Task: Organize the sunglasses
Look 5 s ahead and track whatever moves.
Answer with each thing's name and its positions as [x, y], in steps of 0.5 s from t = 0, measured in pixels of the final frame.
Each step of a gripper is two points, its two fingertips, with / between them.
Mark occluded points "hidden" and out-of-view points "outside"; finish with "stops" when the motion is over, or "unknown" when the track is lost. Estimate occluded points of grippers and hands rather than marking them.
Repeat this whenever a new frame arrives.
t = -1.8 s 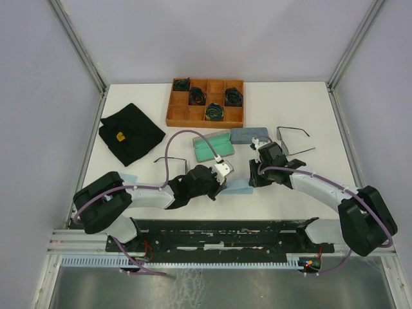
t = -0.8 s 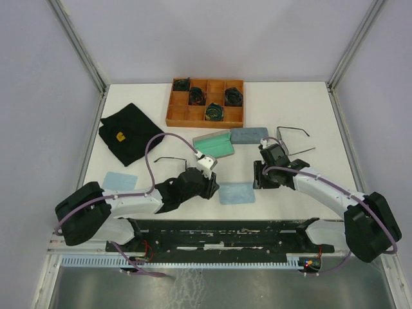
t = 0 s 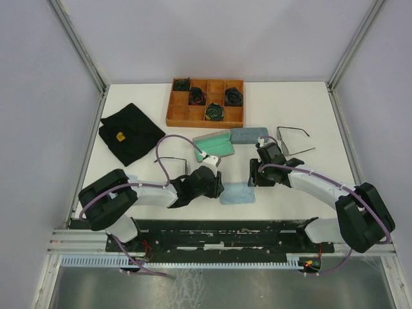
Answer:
robot's left gripper: [218, 186]/[223, 188] [219, 186]/[224, 187] [222, 187]/[222, 187] [222, 187]/[222, 187] [222, 187]/[222, 187] [225, 184]/[225, 184] stops

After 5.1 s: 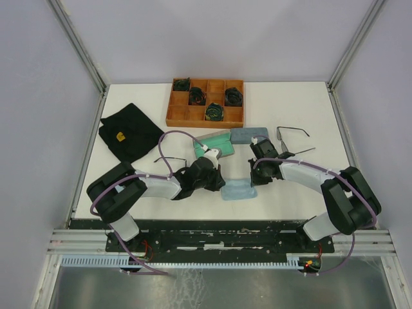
robot's right gripper: [252, 184]/[252, 184] [252, 185]/[252, 185] [252, 185]/[252, 185] [252, 185]/[252, 185] [252, 185]/[252, 185] [252, 185]/[252, 185] [252, 185]/[252, 185] [253, 184]/[253, 184] [255, 182]/[255, 182] [257, 177]/[257, 177] [254, 185]/[254, 185]

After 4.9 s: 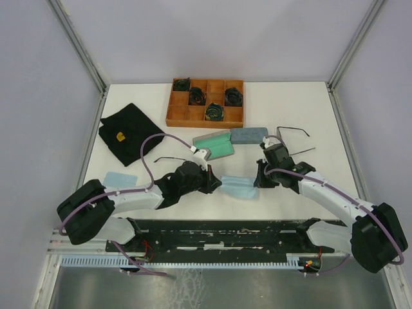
light blue cleaning cloth: [239, 187] [236, 197] [235, 198] [236, 196] [238, 189] [235, 184] [223, 172] [220, 159] [218, 154] stops
robot's left gripper: [221, 182]/[221, 182] [218, 194]/[218, 194] [218, 194]/[218, 194] [219, 192]/[219, 192] [221, 185]/[221, 185] [218, 183]/[218, 183] [208, 173]/[208, 173] [206, 157]/[206, 157] [204, 153]/[204, 153] [200, 150]/[200, 150] [200, 148]/[200, 148]
robot's right gripper: [255, 184]/[255, 184] [252, 195]/[252, 195] [251, 193]/[252, 193] [254, 193]/[254, 193] [255, 184]/[255, 184] [253, 184]/[253, 184] [238, 163]/[238, 163] [230, 148]/[230, 148] [232, 143]/[232, 143] [229, 140]/[229, 140] [228, 139]/[228, 139]

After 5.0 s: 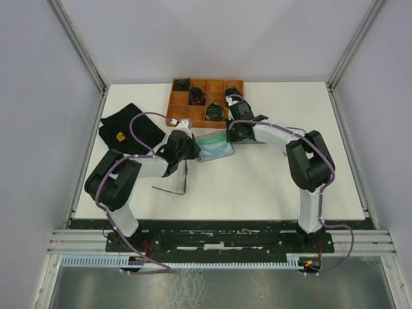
light blue cleaning cloth: [216, 151] [215, 151] [215, 151] [214, 151] [214, 151] [214, 151] [214, 151] [214, 151] [217, 153] [224, 163] [226, 165]
open green-lined glasses case: [214, 146] [214, 146] [214, 146] [214, 146] [214, 146] [214, 146] [214, 146] [214, 146] [216, 149] [223, 159] [225, 160]
robot's left gripper: [199, 149]/[199, 149] [199, 147]/[199, 147] [196, 147]/[200, 147] [190, 150]/[197, 149] [183, 147]/[190, 146] [174, 155]/[181, 154] [172, 157]/[179, 156] [172, 158]/[179, 156] [172, 158]/[179, 157] [171, 161]/[178, 160] [171, 161]/[177, 160]
robot's right gripper: [228, 140]/[228, 140] [228, 141]/[228, 141] [226, 141]/[230, 141] [227, 140]/[234, 139] [233, 144]/[241, 143] [235, 146]/[244, 145] [230, 144]/[238, 143] [230, 148]/[235, 147] [236, 152]/[236, 152] [243, 166]/[248, 165] [237, 156]/[237, 156]

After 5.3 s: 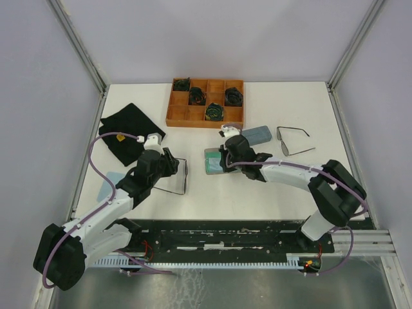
robot's left gripper: [170, 162]/[177, 161] [170, 162]/[177, 161] [170, 162]/[177, 161] [170, 164]/[177, 163] [162, 170]/[169, 168] [151, 172]/[158, 168] [152, 173]/[159, 170] [153, 168]/[161, 164] [152, 167]/[160, 164] [148, 165]/[156, 162] [147, 165]/[155, 162]
robot's right gripper: [221, 163]/[221, 163] [216, 162]/[216, 162] [214, 162]/[214, 162] [212, 156]/[216, 155] [215, 164]/[221, 160] [185, 157]/[190, 151] [188, 155]/[195, 151] [186, 164]/[196, 160] [181, 171]/[191, 168] [187, 172]/[195, 170] [186, 173]/[195, 172]

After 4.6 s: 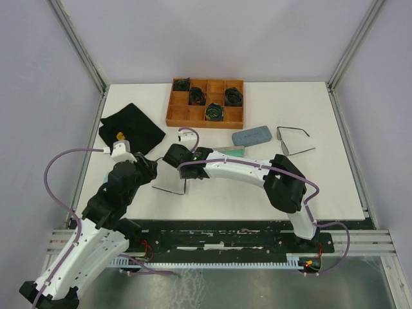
thin-framed sunglasses: [174, 176] [174, 176] [174, 176] [174, 176] [175, 176] [188, 181] [219, 192] [229, 192] [227, 187] [223, 183] [218, 178]
robot's left gripper: [147, 165]/[155, 162] [147, 165]/[155, 162] [147, 165]/[155, 162] [147, 165]/[155, 162] [147, 165]/[155, 162] [147, 165]/[155, 162] [147, 165]/[155, 162] [150, 165]/[158, 163] [167, 161]/[174, 160] [186, 161]/[190, 161] [195, 165]/[199, 166]
robot's right gripper: [187, 172]/[195, 170] [186, 173]/[194, 172] [184, 173]/[192, 172] [185, 172]/[188, 172] [187, 174]/[188, 174] [197, 175]/[197, 175] [235, 191]/[235, 191] [241, 186]/[241, 186] [238, 174]/[238, 174] [231, 170]/[231, 170] [226, 166]/[226, 166]

